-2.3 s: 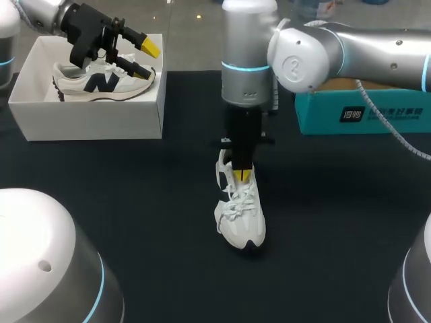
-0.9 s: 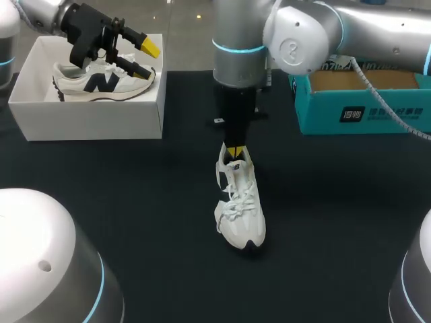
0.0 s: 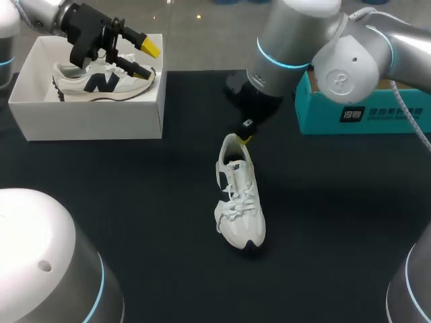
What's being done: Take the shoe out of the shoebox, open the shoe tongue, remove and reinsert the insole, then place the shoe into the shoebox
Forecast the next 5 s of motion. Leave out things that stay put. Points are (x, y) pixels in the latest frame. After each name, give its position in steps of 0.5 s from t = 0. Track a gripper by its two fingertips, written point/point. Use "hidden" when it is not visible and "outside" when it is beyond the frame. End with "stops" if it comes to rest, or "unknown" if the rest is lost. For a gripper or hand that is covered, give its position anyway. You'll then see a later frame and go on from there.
white sneaker with black logo: (240, 193) (240, 193) (240, 193) (240, 193) (240, 193) (240, 193) (240, 192) (246, 177) (267, 137) (281, 104) (283, 102)
robot's right gripper: (241, 143)/(241, 143) (238, 141)/(238, 141) (241, 129)/(240, 127) (231, 143)/(230, 121) (237, 153)/(236, 128) (237, 157)/(237, 133) (235, 153)/(236, 142) (235, 141)/(235, 137) (248, 100)/(247, 96) (262, 62)/(261, 58) (263, 59)/(263, 56)

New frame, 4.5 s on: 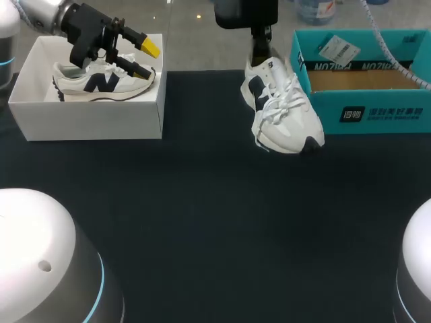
white sneaker with black logo: (281, 104) (283, 102) (335, 94) (389, 89) (402, 87) (416, 81) (427, 74) (424, 72) (421, 69) (410, 55) (400, 39)
robot's right gripper: (262, 62)/(261, 58) (263, 59)/(263, 56) (314, 50)/(314, 47) (366, 46)/(366, 43) (372, 46)/(371, 42) (403, 36)/(402, 33) outside outside outside stops

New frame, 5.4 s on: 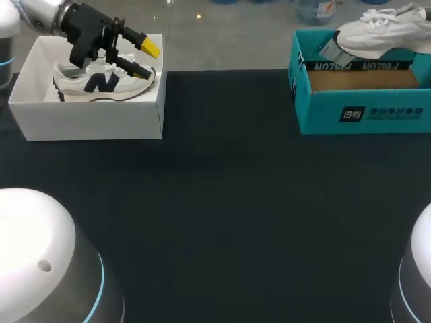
white sneaker with black logo: (393, 33) (389, 52) (381, 73) (376, 89) (373, 94) stops
robot's left gripper: (158, 56)/(151, 76) (158, 56)/(151, 76) (158, 56)/(151, 76) (158, 56)/(151, 76) (158, 56)/(151, 76) (158, 56)/(151, 76) (158, 56)/(151, 76) (158, 56)/(151, 76) (158, 55)/(149, 72) (144, 34)/(128, 47) (126, 32)/(101, 34)
robot's right gripper: outside outside outside (429, 93)/outside (421, 97)/outside (406, 69)/outside (396, 38)/(430, 42) (393, 31)/(430, 36) stops

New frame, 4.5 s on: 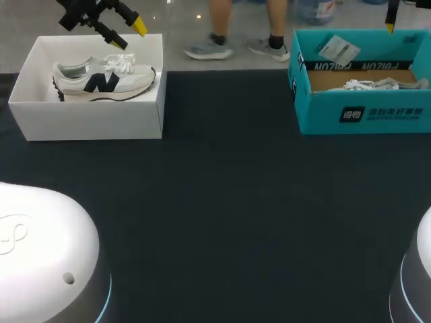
robot's left gripper: (144, 34)/(128, 47) (126, 32)/(101, 34) (129, 31)/(102, 30) (116, 40)/(88, 36) (97, 42)/(67, 38) (80, 48)/(49, 44) (77, 50)/(47, 47) (74, 47)/(44, 46) (61, 56)/(49, 55) (63, 67)/(49, 66) (63, 73)/(49, 74)

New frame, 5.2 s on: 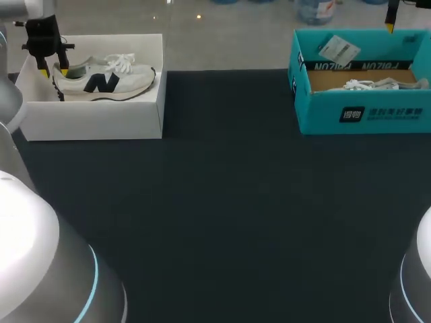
white sneaker with black logo: (104, 80) (104, 80) (106, 81) (101, 61) (95, 40) (88, 19) (87, 14) (91, 19) (96, 25) (99, 35) (103, 46)
robot's left gripper: (64, 77)/(50, 77) (66, 84)/(53, 84) (62, 85)/(58, 85) (57, 74)/(52, 75) (47, 48)/(42, 48) (39, 24)/(34, 24) (38, 21)/(33, 22) (35, 18)/(29, 18) (41, 29)/(35, 29) (42, 50)/(35, 50) (44, 56)/(37, 56)

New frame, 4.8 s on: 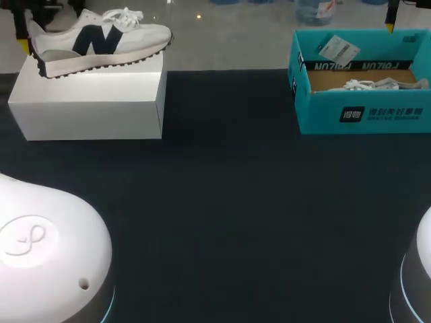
white sneaker with black logo: (100, 43) (109, 53) (114, 62) (116, 69) (116, 72) (120, 76) (134, 90) (142, 103) (145, 115) (148, 127) (170, 145)
robot's left gripper: (39, 55)/(32, 55) (48, 60)/(41, 60) (51, 66)/(44, 66) (54, 72)/(47, 71) (54, 72)/(47, 72) (54, 73)/(47, 73) (67, 84)/(60, 83) (75, 110)/(68, 110) (80, 136)/(72, 137) (80, 137)/(72, 137) (87, 151)/(80, 151)

